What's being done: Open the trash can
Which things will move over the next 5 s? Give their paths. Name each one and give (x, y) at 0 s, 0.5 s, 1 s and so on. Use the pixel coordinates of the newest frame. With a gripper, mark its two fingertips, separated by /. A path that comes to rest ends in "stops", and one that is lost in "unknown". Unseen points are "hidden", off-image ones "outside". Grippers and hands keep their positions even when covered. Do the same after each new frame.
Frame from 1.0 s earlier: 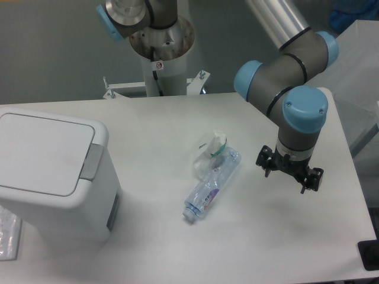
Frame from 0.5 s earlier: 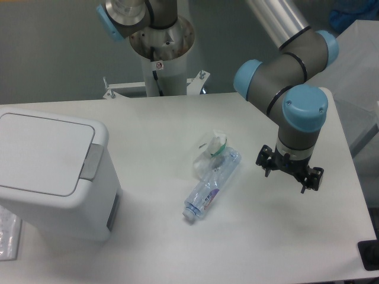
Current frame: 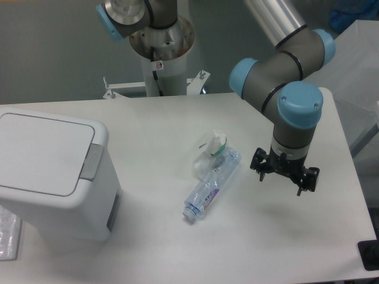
white trash can lid: (43, 154) (43, 154) (43, 154) (43, 154) (43, 154) (43, 154) (43, 154) (43, 154) (43, 154) (31, 141) (10, 118)
gripper: (302, 192)/(267, 179) (285, 202)/(243, 194) (241, 197)/(194, 184) (228, 187)/(180, 174) (193, 178)/(148, 166) (170, 171)/(124, 159) (161, 170)/(116, 159) (158, 168)/(114, 157) (145, 171)/(101, 159) (140, 176)/(97, 163) (141, 178)/(98, 165)

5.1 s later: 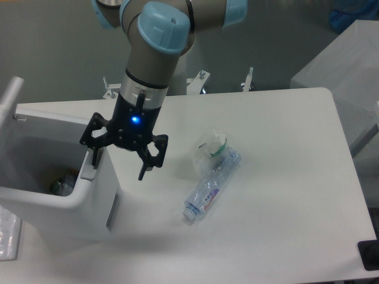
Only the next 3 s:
white trash can lid: (6, 112) (4, 121) (3, 127) stops
gripper: (141, 178)/(98, 165) (141, 175)/(97, 162) (195, 171)/(148, 162) (263, 171)/(218, 169) (298, 191)/(257, 188) (305, 191)/(265, 185) (312, 181)/(274, 170)

